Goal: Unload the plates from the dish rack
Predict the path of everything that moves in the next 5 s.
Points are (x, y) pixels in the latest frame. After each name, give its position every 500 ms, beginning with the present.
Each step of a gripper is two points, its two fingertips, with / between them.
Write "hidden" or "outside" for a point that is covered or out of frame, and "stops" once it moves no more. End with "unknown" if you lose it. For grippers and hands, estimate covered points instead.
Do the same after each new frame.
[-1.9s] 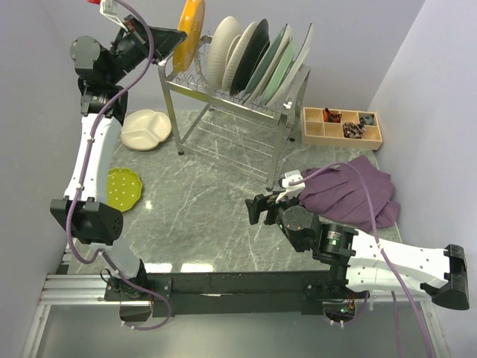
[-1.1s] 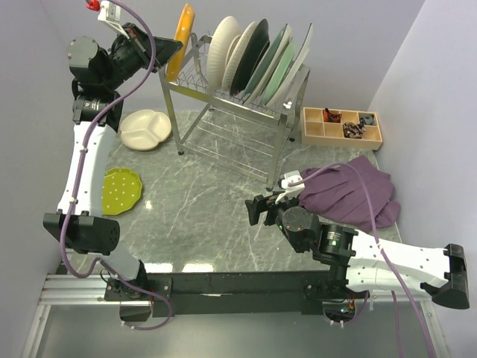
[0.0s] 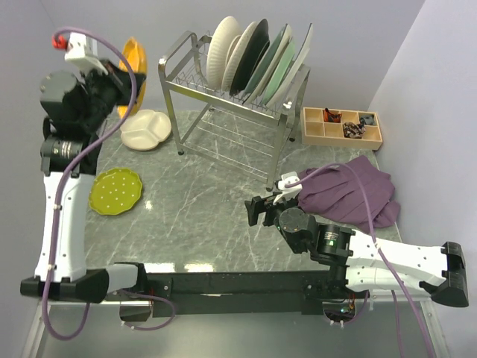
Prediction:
orange dotted plate: (132, 78) (113, 174) (113, 181) (113, 186) stops
robot's left gripper: (142, 73)/(142, 73) (130, 162)/(130, 162) (132, 168)/(132, 168) (134, 175)/(134, 175) (134, 177)/(136, 176) (135, 174)/(139, 173) (137, 145)/(154, 139) (153, 118)/(173, 118) (177, 75)/(188, 79) (203, 61)/(212, 66) (208, 57)/(215, 60)

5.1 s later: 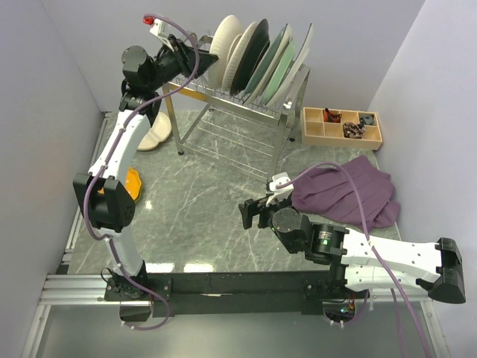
flower-patterned plate with brown rim: (225, 52) (229, 53) (226, 53) (225, 53) (224, 53) (226, 53) (228, 54) (226, 53) (223, 48) (219, 40) (211, 36)
robot's left gripper: (212, 55)/(217, 57) (216, 52)/(222, 56) (212, 52)/(220, 56) (213, 53)/(223, 58) (216, 48)/(222, 51) (230, 55)/(230, 55) (229, 54)/(229, 54) (227, 49)/(227, 49) (225, 46)/(226, 46) (220, 36)/(220, 36) (212, 37)/(212, 37)

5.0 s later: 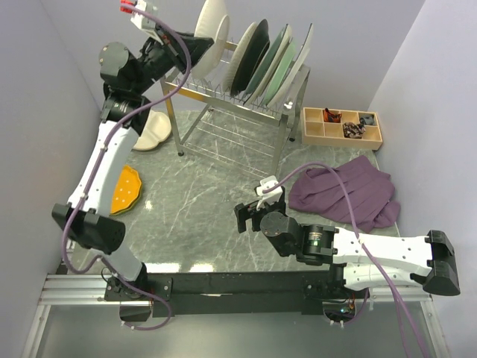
flower-patterned plate with brown rim: (210, 36) (188, 49) (167, 88) (153, 139) (186, 169) (181, 183) (180, 189) (180, 189) (181, 184) stops
robot's left gripper: (211, 38)/(211, 38) (191, 62)/(192, 63) (169, 103)/(169, 103) (177, 155)/(177, 155) (207, 179)/(208, 179) (201, 188)/(202, 188) (206, 199)/(206, 199) (199, 185)/(200, 185) (199, 181)/(200, 182) (196, 179)/(203, 182) (192, 180)/(202, 185)
robot's right gripper: (236, 208)/(262, 197) (238, 205)/(265, 195) (251, 198)/(277, 192) (255, 196)/(281, 191) (259, 194)/(285, 190) (267, 193)/(292, 190) stops

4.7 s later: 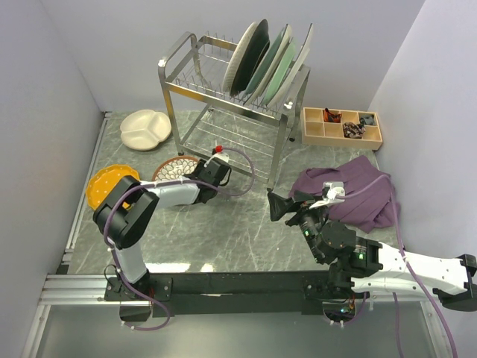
robot's left gripper: (193, 178)/(202, 182) (190, 180)/(201, 185) (188, 174)/(210, 180) (195, 166)/(219, 171) (192, 123)/(215, 131) (209, 67)/(224, 72) (222, 70)/(234, 76) (231, 69)/(237, 73) (232, 71)/(237, 75) (237, 73)/(238, 75) (236, 74)/(237, 75)
robot's right gripper: (269, 193)/(294, 191) (268, 193)/(293, 191) (268, 193)/(293, 191) (267, 193)/(292, 191) (263, 195)/(289, 192) stops

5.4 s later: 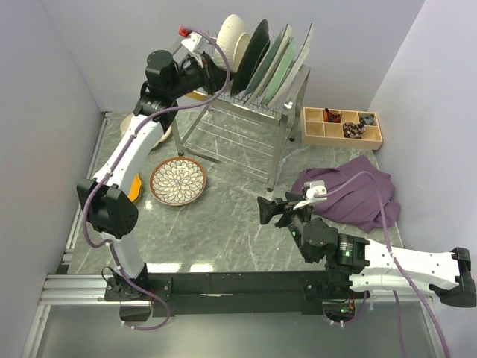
flower-patterned plate with brown rim: (232, 51) (227, 46) (216, 42) (177, 61) (159, 106) (170, 157) (183, 173) (186, 170) (187, 173) (185, 176) (178, 178)
robot's left gripper: (234, 72)/(236, 73) (230, 67)/(232, 68) (219, 66)/(220, 68) (190, 80)/(192, 82) (159, 130)/(162, 132) (173, 174)/(175, 174) (196, 189)/(198, 190) (195, 188)/(196, 189) (195, 189)/(197, 191) (193, 189)/(199, 194) (194, 185)/(205, 193)

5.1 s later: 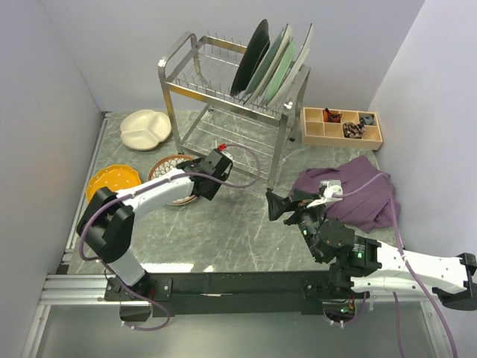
robot's left gripper: (194, 184)/(206, 192) (210, 175)/(224, 181) (182, 131)/(210, 141) (190, 81)/(211, 88) (224, 77)/(235, 84) (236, 73)/(242, 77) (244, 68)/(250, 72) (249, 69)/(250, 69) stops

